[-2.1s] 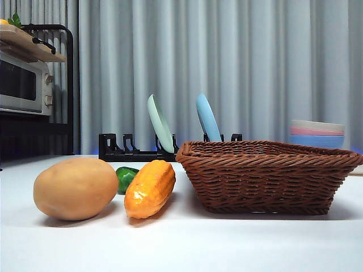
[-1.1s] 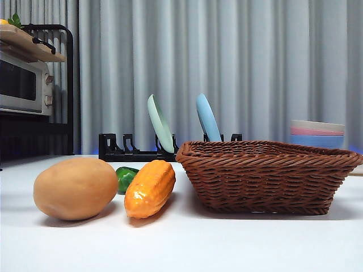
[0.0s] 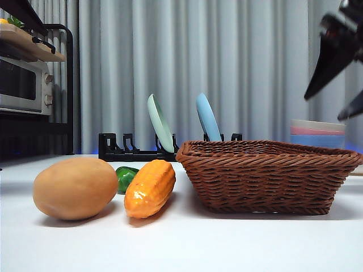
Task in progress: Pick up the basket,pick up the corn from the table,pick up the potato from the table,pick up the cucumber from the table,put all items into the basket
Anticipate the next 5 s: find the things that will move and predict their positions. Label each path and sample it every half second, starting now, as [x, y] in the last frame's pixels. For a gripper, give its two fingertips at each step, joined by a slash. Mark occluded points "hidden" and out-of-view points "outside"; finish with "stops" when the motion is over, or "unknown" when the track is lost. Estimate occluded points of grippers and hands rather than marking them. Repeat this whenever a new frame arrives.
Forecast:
brown wicker basket: [269, 177] [269, 176] [277, 153] [276, 119] [276, 113] [275, 112] [275, 109] [274, 107] stops
green cucumber: [127, 180] [127, 180] [127, 180] [127, 180] [124, 178] [150, 89] [186, 12] hidden hidden hidden hidden
tan potato: [76, 189] [76, 189] [76, 189] [76, 189] [76, 189] [76, 189] [76, 189] [76, 189] [76, 189] [71, 188] [53, 181]
left gripper: [47, 35]/[21, 60] [48, 35]/[22, 60] [81, 51]/[54, 77] [130, 145]/[96, 153] [130, 178]/[107, 179] [156, 89]/[137, 90] [210, 41]/[189, 45] [244, 88]/[220, 94] outside [108, 127]/[52, 130] [110, 193]/[45, 189]
right gripper: [306, 99]/[339, 118] [287, 158]/[321, 169] [297, 132]/[305, 135] [296, 100]/[304, 103] [296, 95]/[303, 97] [295, 94]/[302, 97] [293, 93]/[301, 95] [292, 90]/[299, 93] stops

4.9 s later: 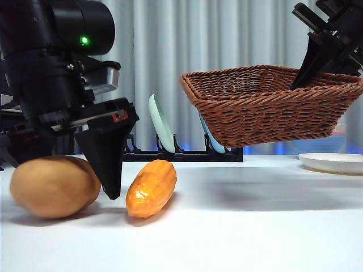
brown wicker basket: [273, 105] [272, 105] [251, 104] [243, 104] [248, 100] [264, 101] [271, 100] [276, 101] [261, 103] [244, 104] [218, 123]
tan potato: [56, 186] [43, 156] [134, 4] [178, 70] [192, 77] [214, 82] [222, 82] [227, 83] [208, 84] [185, 84] [171, 103]
orange-yellow corn cob: [150, 189] [150, 189] [150, 189] [150, 189] [150, 189] [150, 189] [149, 188] [114, 166] hidden [222, 64] [220, 102]
left gripper: [115, 198]/[48, 194] [91, 172]/[34, 169] outside [206, 68]/[166, 75] outside [147, 83]/[83, 109] [187, 194]/[129, 202] [140, 181]/[108, 180] outside [242, 55]/[205, 68] outside
right gripper: [290, 90]/[297, 92] [289, 89]/[297, 92] [268, 84]/[275, 88] [259, 83]/[267, 87] [264, 82]/[271, 86] [283, 84]/[290, 88] [290, 85]/[297, 88] [296, 85]/[303, 89] [281, 83]/[288, 87] [265, 81]/[272, 84] [249, 101]/[256, 104]

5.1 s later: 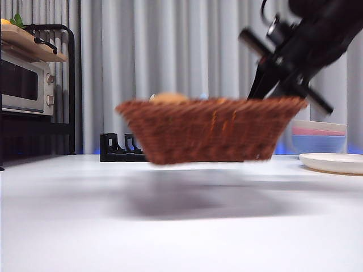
brown wicker basket: [210, 130] [196, 175] [197, 180] stops
tan potato: [169, 111] [157, 154] [158, 158] stops
orange-yellow corn cob: [219, 117] [208, 162] [212, 166] stops
right gripper: [244, 109]/[251, 112] [228, 149]/[260, 158] [249, 84]/[290, 104] outside outside outside outside outside outside outside outside

